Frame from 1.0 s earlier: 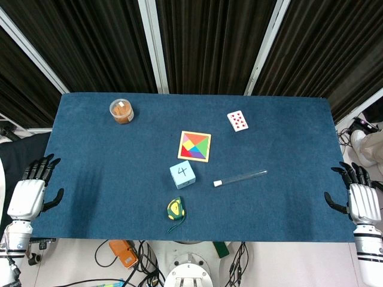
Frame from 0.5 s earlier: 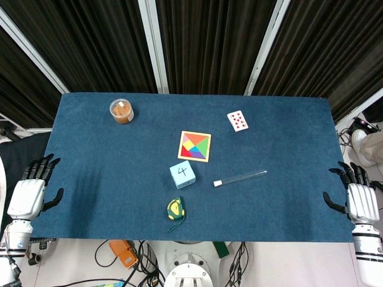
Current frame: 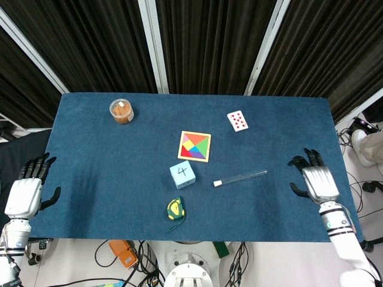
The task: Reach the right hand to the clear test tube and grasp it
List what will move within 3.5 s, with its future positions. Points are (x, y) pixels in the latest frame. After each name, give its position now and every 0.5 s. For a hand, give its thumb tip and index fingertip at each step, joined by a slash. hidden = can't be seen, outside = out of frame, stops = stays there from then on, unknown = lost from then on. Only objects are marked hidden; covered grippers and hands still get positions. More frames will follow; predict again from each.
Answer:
clear test tube with white cap: (240, 178) (240, 178) (240, 178) (240, 178) (240, 178) (238, 176) (235, 176) (231, 173)
right robot hand: (291, 184)/(288, 164) (257, 178)/(252, 163) (242, 180)/(236, 166) (239, 182)/(234, 171) (235, 182)/(231, 173) (232, 181)/(229, 174) (228, 180)/(226, 173) (225, 178)/(222, 170)

